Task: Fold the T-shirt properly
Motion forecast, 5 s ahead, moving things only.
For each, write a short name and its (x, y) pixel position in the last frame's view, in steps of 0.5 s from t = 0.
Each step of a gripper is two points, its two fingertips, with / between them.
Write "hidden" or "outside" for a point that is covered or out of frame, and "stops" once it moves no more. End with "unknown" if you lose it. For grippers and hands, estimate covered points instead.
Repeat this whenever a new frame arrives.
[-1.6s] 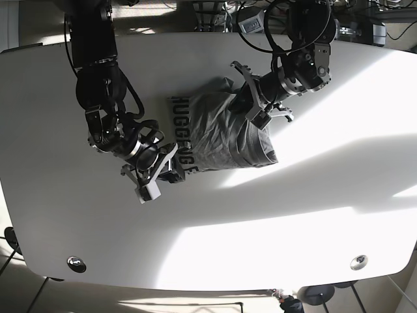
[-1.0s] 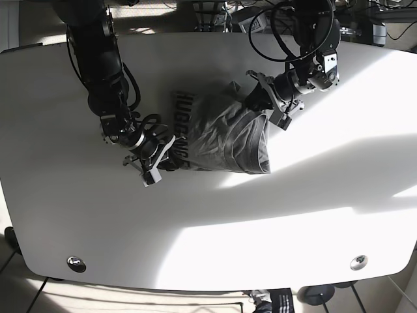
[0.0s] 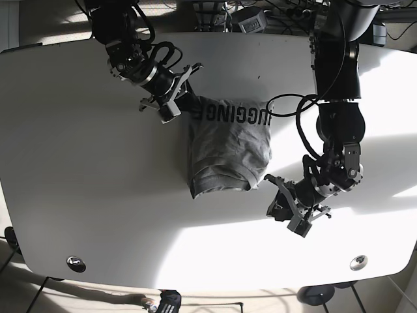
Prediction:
grey T-shirt with black lettering: (229, 145) (256, 147) (291, 145) (362, 128) (405, 117) (405, 117) (405, 117) (405, 117) (405, 117) (405, 117) (390, 143)
black T-shirt with colourful print: hidden hidden hidden hidden hidden hidden hidden hidden hidden (163, 300) (172, 237)
robot's left gripper: (277, 217)/(272, 215) (235, 180)/(203, 168) (316, 154)/(289, 145) (416, 128)/(393, 119) outside/(396, 135) (336, 148)/(307, 141) (312, 38)/(280, 35) outside outside outside outside
robot's right gripper: (194, 111)/(193, 112) (152, 129)/(150, 130) (147, 135)/(146, 135) (148, 136)/(146, 137) (145, 135)/(143, 135) (113, 118)/(111, 118) (108, 45)/(106, 46) outside (126, 3)/(125, 3) (134, 9)/(133, 9) outside

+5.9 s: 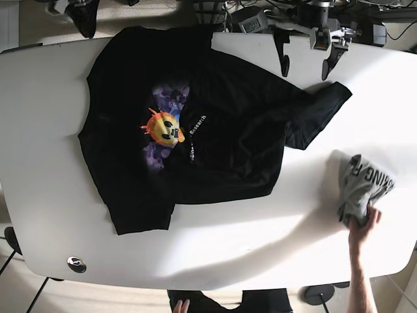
black T-shirt with colourful print: (189, 124) (189, 124) (189, 124) (189, 124) (190, 124) (190, 124) (193, 123) (206, 157) (220, 262) (213, 203) (205, 143)
robot's left gripper: (323, 71)/(288, 67) (330, 116)/(296, 116) (337, 133)/(299, 137) (336, 141)/(298, 145) (333, 146)/(296, 151) (299, 165)/(266, 164) (266, 170)/(265, 170) (313, 232)/(311, 232) outside (320, 221)/(319, 221) (321, 131)/(311, 123)
robot's right gripper: (89, 37)/(88, 37) (60, 138)/(56, 138) (66, 159)/(50, 153) (95, 155)/(79, 150) (101, 150)/(99, 149) (101, 149)/(99, 149) (95, 156)/(93, 156) (79, 195)/(76, 196) outside (82, 210)/(79, 210) (87, 107)/(85, 107)

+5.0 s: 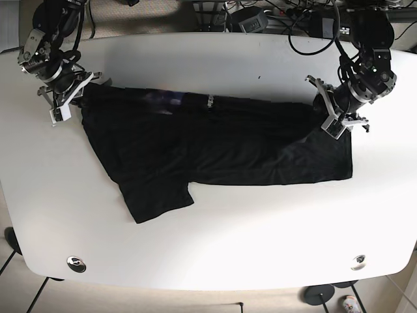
black T-shirt with colourful print: (205, 143) (204, 137) (203, 132) (202, 129) (202, 129) (202, 129) (202, 129) (216, 200) (229, 270) (227, 260) (215, 196)
robot's left gripper: (321, 131)/(311, 123) (391, 97)/(371, 92) (379, 138)/(359, 134) (373, 141)/(353, 137) (373, 140)/(353, 136) (368, 161)/(344, 167) (336, 174)/(320, 178) (331, 195)/(330, 195) (345, 304)/(345, 304) outside (360, 164)/(360, 164)
robot's right gripper: (87, 107)/(85, 107) (91, 90)/(89, 90) (97, 143)/(68, 147) (111, 160)/(88, 159) (107, 167)/(104, 167) (107, 168)/(105, 167) (107, 168)/(106, 167) (102, 177)/(100, 177) (89, 289)/(87, 290) (75, 310)/(73, 311) (89, 152)/(87, 153)

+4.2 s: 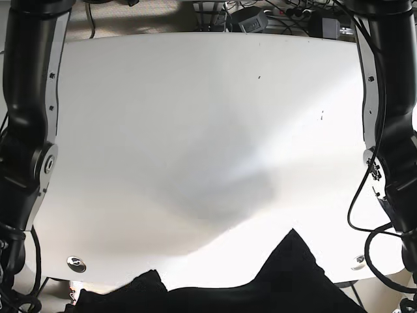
black T-shirt with colourful print: (235, 299) (222, 234) (210, 170) (212, 136) (214, 129) (217, 123) (218, 119) (218, 119) (218, 119) (220, 148) (222, 260)
robot's left gripper: outside (364, 252)/(364, 252) (360, 124)/(359, 123) (369, 72)/(368, 72) (386, 137)/(364, 134) (376, 174)/(355, 173) (371, 165)/(352, 167) (362, 156)/(342, 161) (338, 158)/(337, 158) (348, 191)/(346, 191) outside
robot's right gripper: outside (81, 251)/(79, 251) (91, 113)/(88, 114) (99, 62)/(97, 62) (90, 114)/(59, 117) (113, 178)/(88, 177) (119, 165)/(110, 165) (116, 164)/(114, 163) (115, 164)/(114, 164) (99, 187)/(98, 187) outside

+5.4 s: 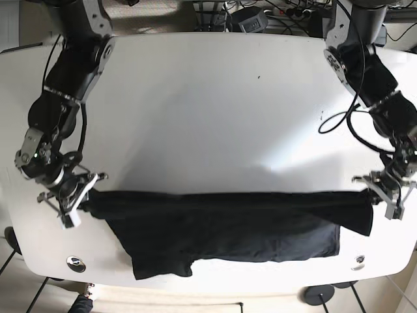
black T-shirt with colourful print: (225, 228) (225, 169) (224, 121) (222, 115) (222, 115) (222, 115) (222, 115) (227, 121) (228, 120) (220, 98) (217, 89)
robot's left gripper: (372, 214)/(371, 214) (370, 106)/(369, 106) (374, 80)/(373, 79) (376, 106)/(356, 102) (379, 140)/(359, 137) (375, 149)/(355, 147) (367, 175)/(350, 182) (352, 177)/(351, 178) (368, 178)/(367, 178) (364, 134)/(363, 134) (370, 116)/(351, 111)
robot's right gripper: (90, 215)/(88, 215) (102, 99)/(100, 100) (98, 67)/(96, 67) (102, 79)/(73, 82) (123, 177)/(96, 180) (152, 181)/(128, 184) (144, 176)/(143, 176) (143, 177)/(142, 177) (122, 180)/(120, 181) (111, 112)/(110, 113) (100, 88)/(75, 90)

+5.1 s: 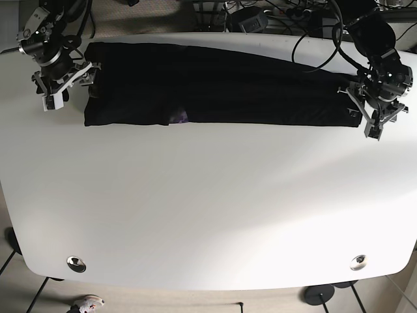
black T-shirt with colourful print: (216, 87) (216, 87) (220, 87) (220, 85) (220, 83) (220, 85) (220, 101) (221, 118) (220, 128) (217, 129) (214, 130)
robot's left gripper: (371, 123)/(353, 118) (344, 120)/(327, 115) (353, 117)/(336, 114) (353, 117)/(336, 114) (353, 117)/(336, 114) (353, 116)/(336, 113) (352, 142)/(336, 140) (374, 119)/(358, 125) (349, 126)/(344, 127) (275, 143)/(273, 141) (314, 150)/(312, 149)
robot's right gripper: (96, 98)/(68, 101) (117, 120)/(113, 120) (84, 98)/(80, 99) (133, 101)/(129, 102) (116, 80)/(111, 81) (146, 94)/(142, 95) (137, 140)/(133, 141) (136, 138)/(133, 139) (137, 137)/(133, 139) (148, 138)/(144, 139) (148, 138)/(144, 139)

